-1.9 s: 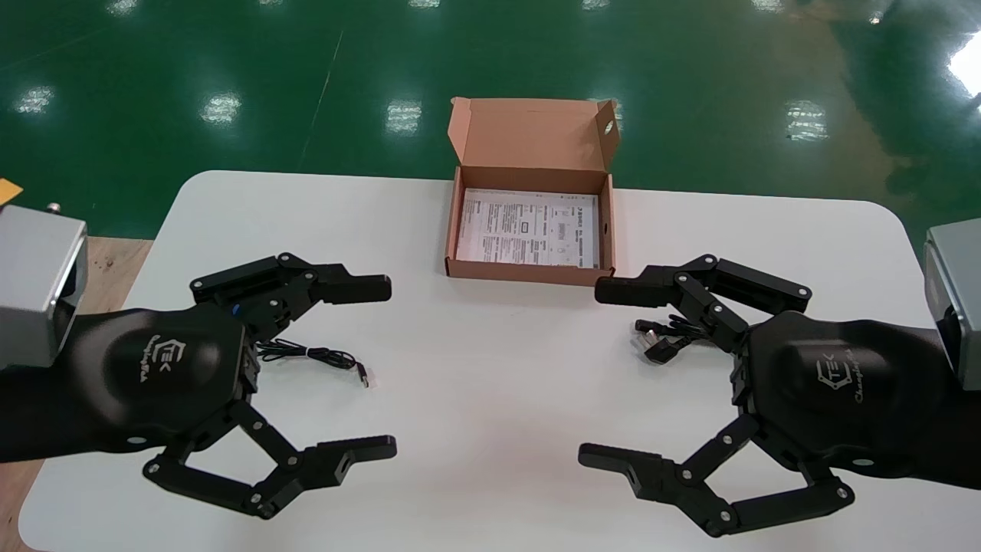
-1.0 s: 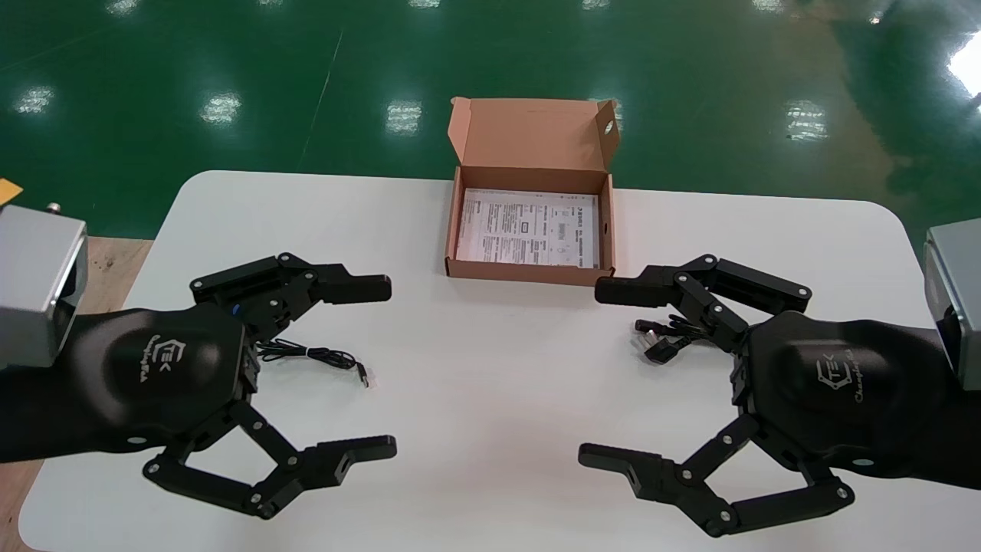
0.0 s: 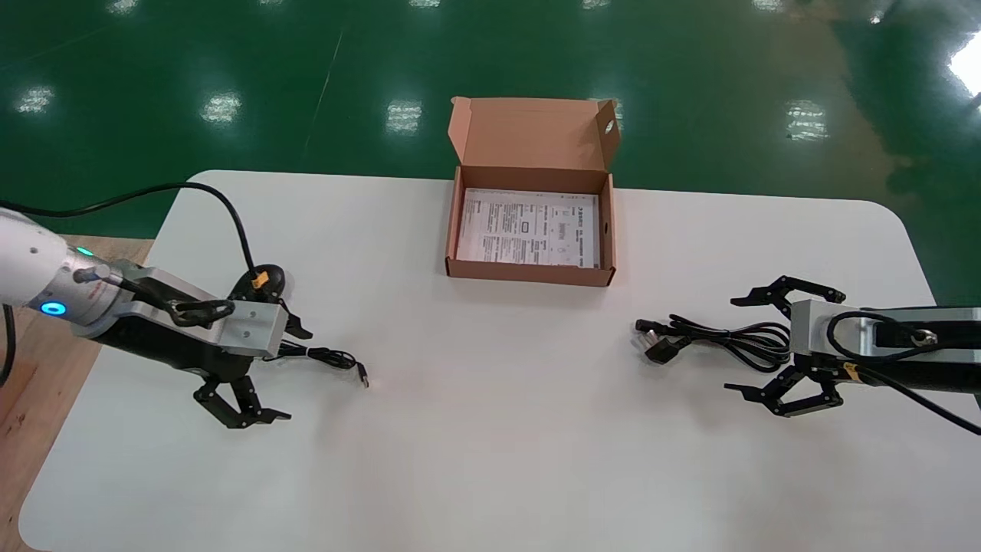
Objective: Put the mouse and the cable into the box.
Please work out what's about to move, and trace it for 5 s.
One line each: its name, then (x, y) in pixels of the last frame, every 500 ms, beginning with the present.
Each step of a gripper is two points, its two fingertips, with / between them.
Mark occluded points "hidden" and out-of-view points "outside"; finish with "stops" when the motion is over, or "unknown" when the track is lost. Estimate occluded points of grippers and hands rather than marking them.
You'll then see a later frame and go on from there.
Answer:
black wired mouse: (256, 291) (256, 291) (256, 291) (256, 291) (255, 271) (255, 251) (254, 232) (243, 17) (326, 65) (350, 71) (462, 129)
bundled black power cable: (716, 342) (716, 342) (716, 342) (716, 342) (714, 291) (712, 241) (710, 190) (567, 140) (527, 204) (518, 228) (520, 227)
robot's left gripper: (292, 409)/(313, 346) (285, 391)/(305, 333) (274, 385)/(294, 329) (276, 384)/(295, 331) (284, 375)/(297, 340) (290, 359)/(294, 347) (248, 171)/(249, 166) outside outside outside (428, 38)/(430, 32)
robot's right gripper: (733, 368)/(738, 303) (736, 356)/(741, 296) (732, 346)/(737, 288) (730, 343)/(735, 292) (726, 333)/(729, 301) (725, 320)/(726, 310) (702, 187)/(703, 180) (579, 143)/(580, 137) (540, 198)/(540, 192) (540, 210)/(540, 201) (670, 166)/(675, 140)

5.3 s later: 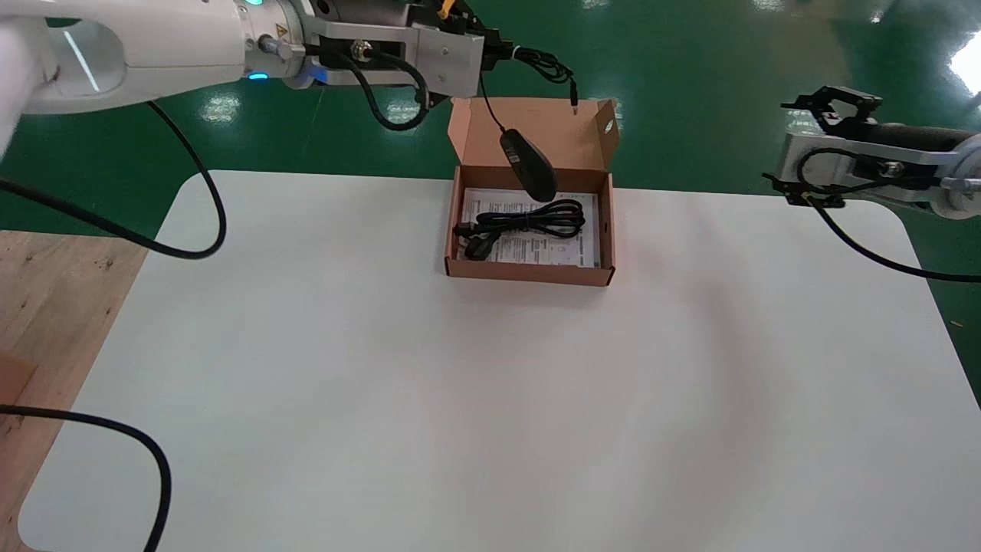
black wired mouse: (529, 164) (492, 192) stops
robot's left gripper: (493, 68)/(494, 62) (526, 141)/(527, 137) (519, 187)/(518, 183) (519, 197)/(518, 191) (523, 211)/(518, 191) (520, 238)/(501, 192) (489, 266)/(461, 198) (432, 337)/(413, 242) (372, 463)/(373, 328) (372, 460)/(373, 326) (376, 451)/(375, 320)
robot's right gripper: (775, 162)/(786, 119) (867, 183)/(889, 121) (875, 195)/(897, 130) (870, 200)/(891, 135) (839, 192)/(866, 126) (762, 180)/(802, 113) (692, 197)/(735, 126) (631, 281)/(662, 193) (603, 448)/(609, 316) (604, 443)/(611, 313) (604, 431)/(613, 304)

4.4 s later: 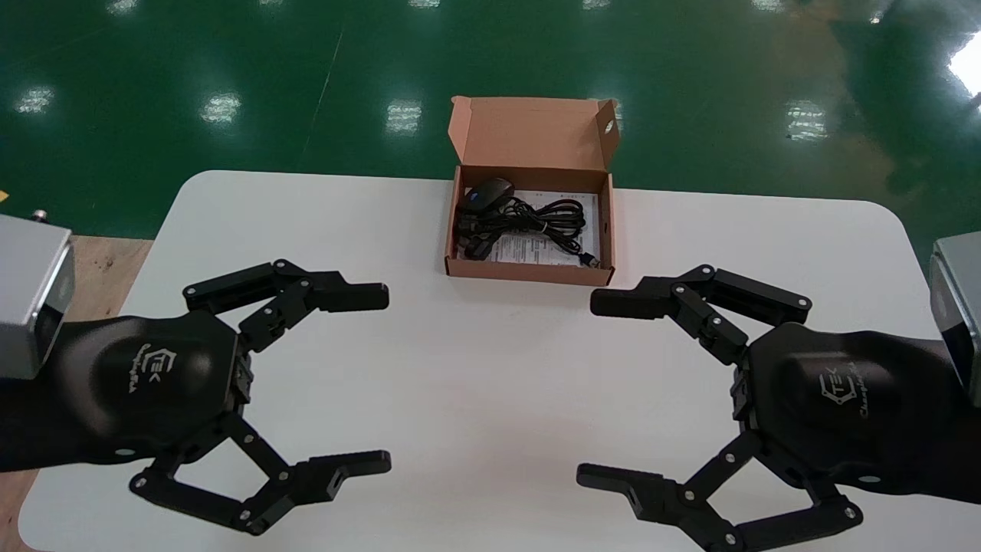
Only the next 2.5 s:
robot's right gripper: (603, 448)/(610, 316) (604, 432)/(613, 305) stops

